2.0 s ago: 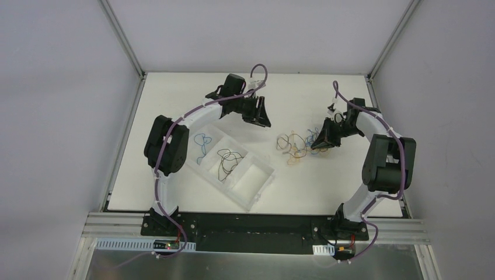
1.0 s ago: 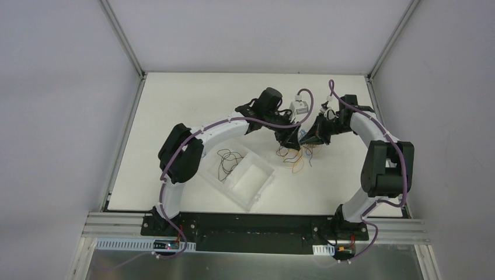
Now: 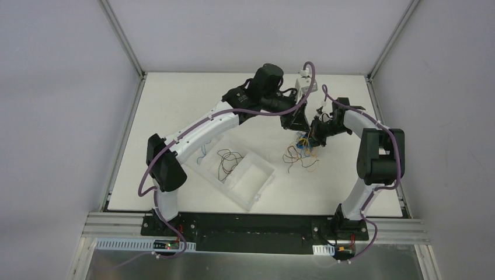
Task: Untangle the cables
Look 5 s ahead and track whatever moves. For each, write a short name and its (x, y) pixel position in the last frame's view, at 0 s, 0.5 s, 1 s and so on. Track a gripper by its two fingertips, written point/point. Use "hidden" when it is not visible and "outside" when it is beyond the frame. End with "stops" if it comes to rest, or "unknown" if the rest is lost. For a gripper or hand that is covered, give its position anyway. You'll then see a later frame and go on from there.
yellow cable: (306, 149) (301, 123) (294, 66) (279, 83) (264, 139) (252, 182) stops
blue cable: (302, 143) (302, 139) (300, 138) (299, 140) (299, 140) (299, 140) (301, 140) (295, 121) (258, 57) (218, 91) (193, 124)
blue cable: (306, 145) (309, 146) (312, 145) (313, 144) (314, 143) (316, 143) (317, 143) (317, 142) (317, 139) (315, 142) (313, 144)
yellow cable: (311, 145) (315, 150) (319, 149) (321, 146) (324, 145) (327, 143) (328, 143) (327, 144) (327, 146) (324, 148) (322, 151)
robot's left gripper: (311, 129)/(311, 129) (299, 104)/(299, 105) (280, 24)/(280, 25) (270, 98)/(270, 99) (257, 167)/(257, 167) (271, 134)/(277, 148) (284, 135)/(296, 142) (290, 131)/(290, 132) (249, 31)/(249, 31) (200, 75)/(201, 75) (182, 118)/(182, 118)
robot's right gripper: (298, 146)/(298, 146) (307, 147)/(310, 149) (311, 147)/(314, 149) (310, 146)/(314, 148) (309, 144)/(312, 146) (316, 129)/(326, 132) (318, 133)/(330, 138) (321, 144)/(325, 146) (324, 146)/(324, 146) (321, 148)/(321, 148) (319, 149)/(319, 149)

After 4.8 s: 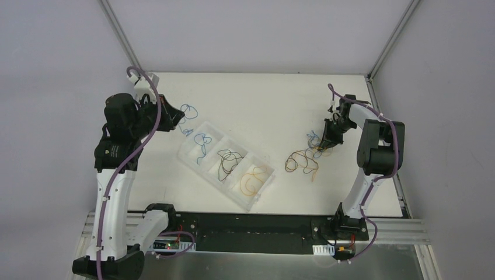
blue cable: (188, 120) (201, 130) (204, 138) (206, 142) stops
blue cable: (313, 144) (312, 145) (309, 146) (300, 136) (292, 124) (290, 129) (287, 134) (287, 138) (286, 142) stops
yellow cable: (323, 150) (321, 152) (316, 151) (308, 142) (300, 131) (296, 136) (294, 139) (293, 142) (292, 143) (291, 146) (291, 148)
robot's left gripper: (183, 111)/(183, 111) (188, 123)/(188, 123) (200, 135)/(201, 135) (202, 117)/(215, 122) (265, 121)/(273, 125) (275, 117)/(283, 119) (276, 119)/(285, 120) (278, 114)/(279, 114) (265, 104)/(270, 113) (267, 124)/(266, 136) (273, 142)/(272, 142)
robot's right gripper: (320, 149)/(320, 149) (319, 151)/(319, 151) (317, 150)/(317, 150) (308, 139)/(308, 139) (296, 128)/(296, 128) (294, 134)/(294, 134) (292, 137)/(292, 137) (298, 137)/(298, 137) (297, 141)/(297, 141) (291, 148)/(291, 148) (289, 147)/(289, 147)

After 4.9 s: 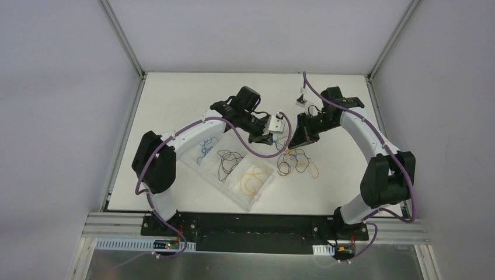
blue cable: (286, 148) (271, 101) (245, 71) (204, 92) (204, 133) (204, 143) stops
yellow cable: (290, 148) (302, 148) (310, 147) (312, 146) (310, 146) (304, 139) (298, 132) (293, 121) (290, 106) (277, 84) (272, 81)
yellow cable: (299, 165) (299, 166) (300, 167) (300, 167) (300, 167) (299, 165) (298, 162) (297, 161) (297, 160) (296, 160) (291, 157)
dark brown cable: (293, 162) (293, 161) (293, 161) (293, 161) (293, 161) (293, 160) (292, 159) (291, 159) (290, 158) (289, 156) (286, 153)
robot's left gripper: (273, 141)/(273, 143) (260, 109)/(260, 109) (231, 59)/(231, 60) (185, 102)/(185, 102) (188, 140)/(190, 141) (209, 99)/(224, 114) (281, 121)/(284, 136) (287, 126)/(287, 127) (290, 105)/(290, 105) (267, 58)/(268, 58) (263, 54)/(264, 55)
robot's right gripper: (289, 147)/(289, 147) (307, 144)/(307, 144) (317, 148)/(317, 148) (317, 147)/(317, 147) (315, 147)/(315, 147) (304, 125)/(304, 125) (294, 127)/(294, 127) (293, 137)/(293, 137) (297, 142)/(303, 142) (300, 149)/(300, 149) (288, 135)/(300, 135)

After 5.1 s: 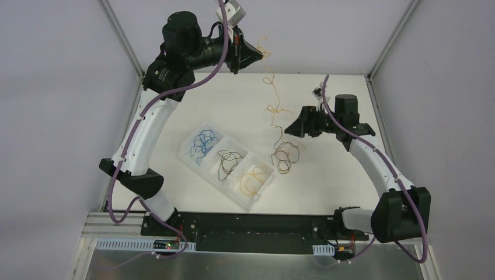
yellow cable: (271, 80) (263, 76) (261, 75) (258, 71) (226, 41) (264, 137) (261, 158) (253, 167) (249, 180) (246, 185) (246, 185)
yellow cable: (289, 155) (285, 154) (285, 154) (285, 153) (309, 161) (309, 159) (309, 159) (309, 159) (309, 159) (306, 155) (307, 153)
dark brown cable: (285, 152) (282, 151) (282, 151) (281, 151) (296, 161) (297, 160) (297, 160) (297, 160) (297, 160) (296, 159) (296, 156)
robot's left gripper: (263, 53)/(263, 54) (256, 48)/(257, 48) (255, 46)/(256, 47) (243, 37)/(243, 38) (221, 15)/(222, 15) (260, 121)/(260, 121) (258, 145)/(259, 146) (248, 150)/(248, 151) (253, 169)/(253, 171) (261, 134)/(264, 149) (271, 129)/(280, 136)
robot's right gripper: (285, 131)/(296, 129) (273, 120)/(283, 120) (260, 112)/(270, 112) (267, 117)/(267, 117) (298, 134)/(298, 134) (297, 126)/(297, 126) (297, 127)/(297, 127) (296, 126)/(296, 126) (296, 128)/(296, 128) (292, 127)/(292, 127) (314, 119)/(314, 119)

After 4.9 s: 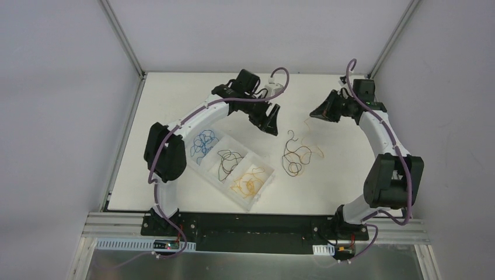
yellow cable: (306, 152) (312, 160) (310, 159) (309, 159) (300, 153) (291, 146) (283, 135) (276, 141) (276, 142) (291, 151) (292, 153)
dark brown cable: (295, 155) (297, 156) (296, 154) (295, 151) (284, 131) (268, 100) (238, 77) (220, 72) (219, 75) (247, 104) (246, 121)
robot's left gripper: (270, 127)/(278, 134) (278, 146)/(285, 148) (289, 142)/(296, 142) (295, 144)/(295, 144) (281, 76)/(281, 76) (255, 43)/(256, 43) outside outside outside (228, 58)/(229, 58) (230, 91)/(240, 93)
robot's right gripper: (310, 115)/(310, 115) (316, 140)/(319, 143) (313, 149)/(319, 153) (314, 154)/(314, 154) (319, 154)/(319, 154) (324, 155)/(324, 155) (331, 157)/(331, 157) (335, 157)/(335, 157) (338, 158)/(338, 158) (348, 159)/(348, 159) (334, 151)/(345, 155)

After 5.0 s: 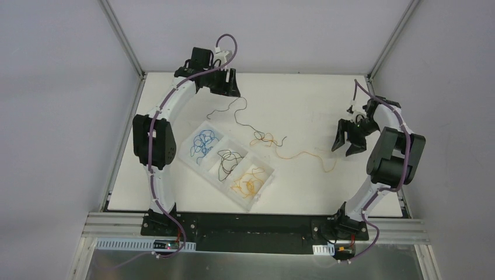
yellow cable: (292, 153) (292, 153) (293, 152) (295, 151) (308, 145) (315, 145) (321, 152) stops
dark brown cable: (246, 122) (247, 129) (247, 129) (247, 127) (241, 112) (233, 107) (215, 92) (211, 99) (209, 101) (210, 104) (210, 105)
robot's left gripper: (231, 93)/(241, 95) (244, 129)/(256, 128) (253, 137)/(259, 136) (253, 132)/(254, 131) (228, 108)/(228, 108) (211, 97)/(211, 97) (195, 84)/(196, 84) (201, 89)/(216, 95) (209, 85)/(220, 94) (214, 98)/(224, 101) (215, 100)/(226, 102)
robot's right gripper: (333, 150)/(345, 154) (295, 144)/(307, 147) (273, 149)/(284, 148) (281, 151)/(281, 151) (318, 155)/(318, 155) (326, 158)/(326, 158) stops

